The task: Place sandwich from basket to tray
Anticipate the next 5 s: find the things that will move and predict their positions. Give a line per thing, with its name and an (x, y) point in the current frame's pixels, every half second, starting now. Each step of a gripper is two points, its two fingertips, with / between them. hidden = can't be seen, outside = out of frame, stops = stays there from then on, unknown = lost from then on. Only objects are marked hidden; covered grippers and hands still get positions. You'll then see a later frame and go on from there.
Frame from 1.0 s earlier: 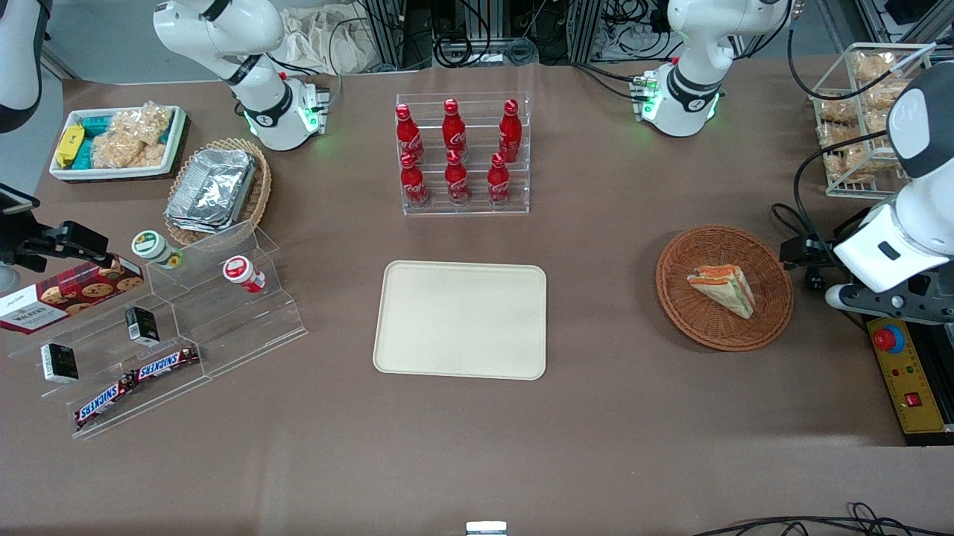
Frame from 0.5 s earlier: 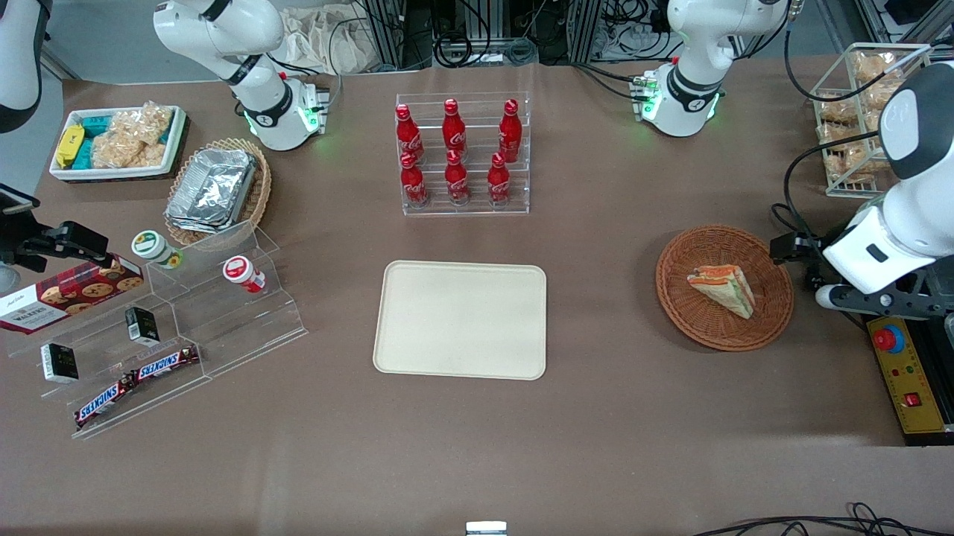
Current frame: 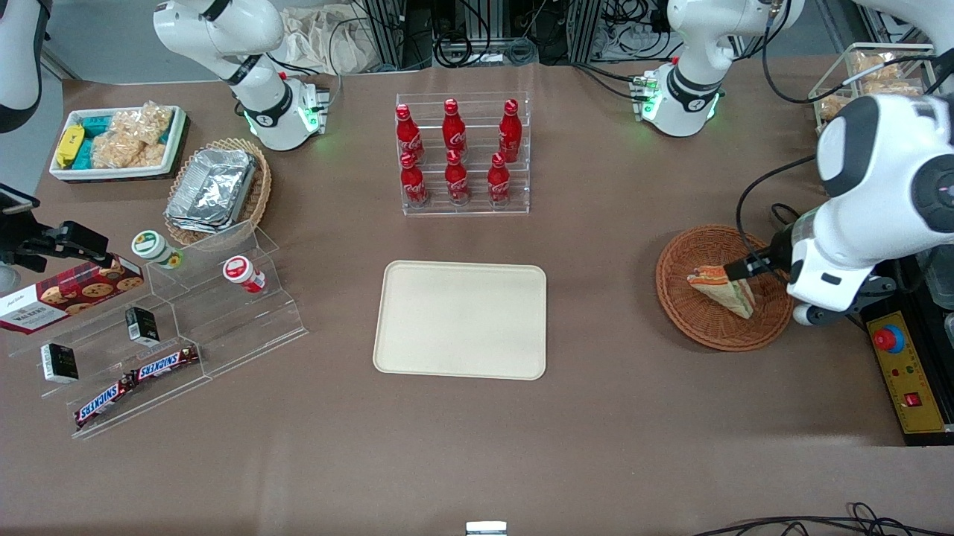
wrapped triangular sandwich: (724, 287) (724, 287) (724, 287) (724, 287) (724, 287) (726, 278) (743, 270) (768, 263) (718, 277) (628, 303) (538, 329)
gripper: (735, 280)/(782, 260) (714, 307)/(739, 272) (719, 306)/(737, 268) (733, 295)/(749, 258) (729, 299)/(745, 263) (734, 293)/(744, 276) (758, 273)/(764, 267) (789, 258)/(799, 254) (698, 262)/(709, 262) (564, 301)/(573, 302) (516, 326)/(524, 327)

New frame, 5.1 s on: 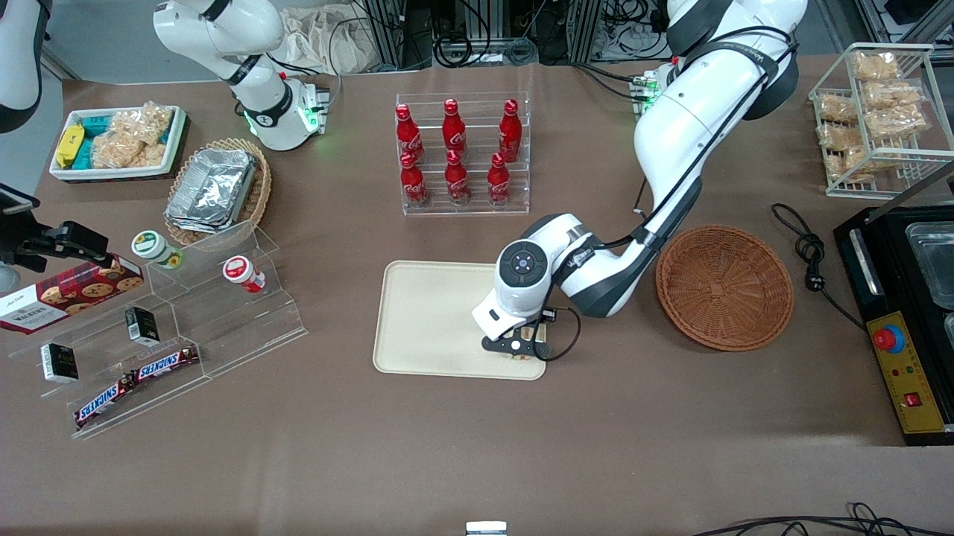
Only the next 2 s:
gripper: (516, 327)/(525, 328) (523, 327)/(557, 328) (613, 286)/(665, 280) (731, 261)/(789, 251) (788, 273)/(847, 264)

